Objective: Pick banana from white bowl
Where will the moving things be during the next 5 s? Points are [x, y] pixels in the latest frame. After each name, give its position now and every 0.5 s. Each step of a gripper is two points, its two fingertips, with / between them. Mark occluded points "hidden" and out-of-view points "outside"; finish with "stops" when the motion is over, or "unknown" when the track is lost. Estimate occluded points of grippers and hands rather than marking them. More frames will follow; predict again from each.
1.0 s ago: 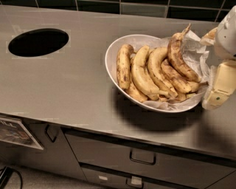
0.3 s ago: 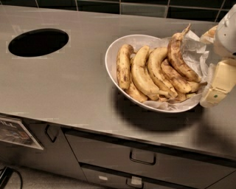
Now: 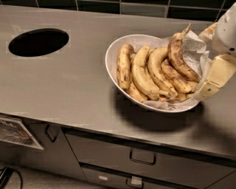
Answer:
robot gripper: [197, 97]/[199, 37] [187, 91]/[197, 37] [177, 89]/[193, 38] [172, 83]/[190, 39] [167, 78]/[186, 41] [163, 74]/[183, 42] [161, 70]/[182, 42] [161, 66]/[181, 44] [163, 61]/[181, 46] [162, 62]/[180, 48] [164, 62]/[182, 49]

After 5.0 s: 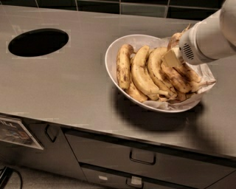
robot gripper: [164, 62]/[182, 49] [164, 62]/[182, 50] [163, 63]/[182, 51] [163, 64]/[182, 53] [162, 66]/[182, 54] [162, 67]/[183, 55] [162, 67]/[183, 56] [163, 65]/[182, 56] [165, 65]/[181, 57] [167, 64]/[180, 57] [167, 63]/[180, 56]

